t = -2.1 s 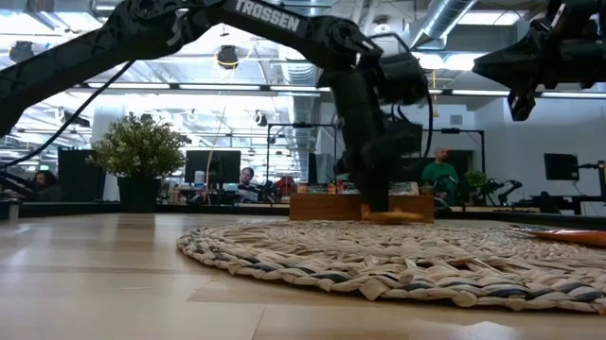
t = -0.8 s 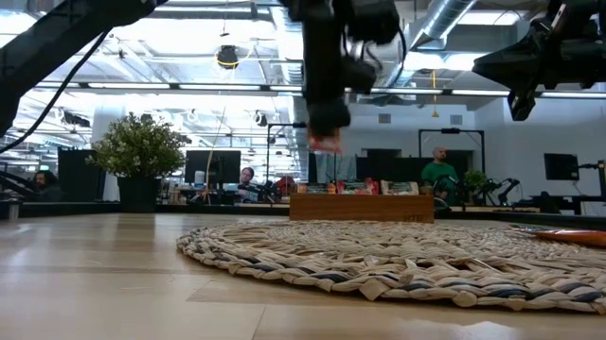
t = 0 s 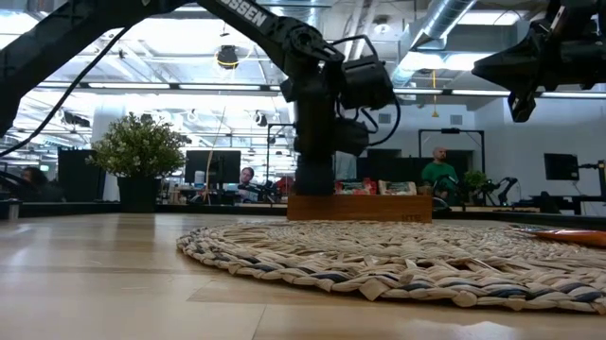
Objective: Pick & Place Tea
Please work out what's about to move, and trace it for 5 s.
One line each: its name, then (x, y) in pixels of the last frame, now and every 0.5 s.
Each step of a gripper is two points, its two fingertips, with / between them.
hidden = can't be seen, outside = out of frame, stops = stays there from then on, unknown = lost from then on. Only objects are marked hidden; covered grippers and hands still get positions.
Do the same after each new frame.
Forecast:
robot's left gripper: (315, 173)/(315, 173) (318, 177)/(318, 177) (314, 179)/(314, 179) (314, 183)/(314, 183) (314, 180)/(313, 187) (312, 142)/(310, 155) (257, 75)/(267, 76) (206, 68)/(218, 71) (165, 90)/(173, 90) (142, 109)/(148, 108) (142, 109)/(146, 109)
robot's right gripper: (472, 68)/(471, 72) (472, 68)/(471, 72) (472, 68)/(471, 72) (472, 68)/(471, 72) (472, 68)/(471, 72) (472, 67)/(471, 71) (489, 46)/(486, 51) (536, 52)/(534, 54) (576, 154)/(573, 155) (520, 179)/(507, 185) (554, 199)/(530, 206)

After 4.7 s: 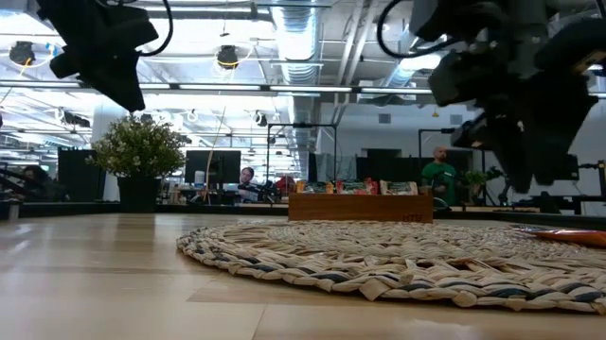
orange tea packet: (571, 236) (571, 236) (544, 222) (517, 208) (472, 183) (396, 132) (369, 114) (353, 102) (348, 104) (345, 106) (343, 108)
robot's left gripper: (137, 111)/(143, 109) (142, 109)/(147, 109) (146, 109)/(150, 108) (155, 105)/(159, 104) (178, 91)/(181, 88) (226, 45)/(230, 33) (298, 36)/outside (308, 53)/(312, 12) (345, 80)/(354, 45) (344, 84)/(352, 62) (341, 90)/(348, 76)
robot's right gripper: (540, 183)/(522, 190) (559, 220)/(532, 225) (558, 235)/(543, 237) (545, 230)/(544, 230) (478, 156)/(478, 156) (412, 110)/(412, 110) (387, 93)/(387, 93) (374, 87)/(374, 87) (368, 89)/(368, 89) stops

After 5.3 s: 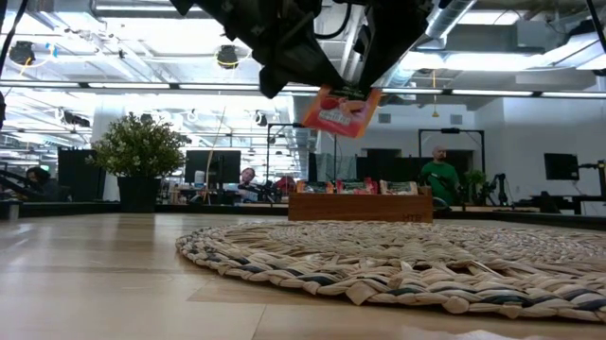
orange tea packet: (341, 110) (335, 124) (329, 139) (322, 155) (317, 168) (317, 175) (317, 187) stops
robot's left gripper: (342, 87)/(342, 86) (335, 97)/(335, 97) (323, 116)/(323, 116) (314, 125)/(314, 125) (314, 150)/(314, 150) (313, 162)/(313, 162) (314, 166)/(314, 166) (309, 171)/(309, 171) stops
robot's right gripper: (365, 87)/(365, 87) (375, 92)/(375, 92) (446, 103)/(443, 104) (492, 51)/(492, 52) (490, 40)/(490, 41) (490, 41)/(490, 41) (490, 41)/(490, 41) (490, 40)/(489, 41) (486, 34)/(485, 35) stops

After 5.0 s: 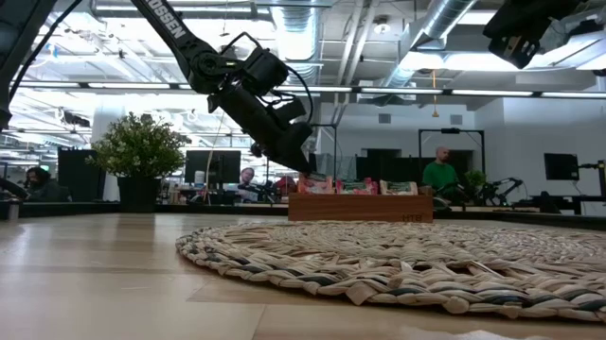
robot's left gripper: (308, 172)/(310, 172) (305, 166)/(310, 167) (317, 166)/(321, 166) (308, 142)/(313, 140) (233, 48)/(236, 41) (149, 32)/(152, 23) (158, 34)/(154, 21) (170, 69)/(166, 58) (170, 88)/(168, 78) (169, 119)/(170, 111) (170, 114)/(171, 105)
robot's right gripper: (485, 34)/(485, 35) (485, 33)/(484, 33) (483, 34)/(482, 35) (484, 32)/(483, 32) (507, 17)/(507, 17) (534, 2)/(534, 3) outside outside (520, 24)/(520, 24) (503, 65)/(503, 65) (494, 73)/(494, 73)

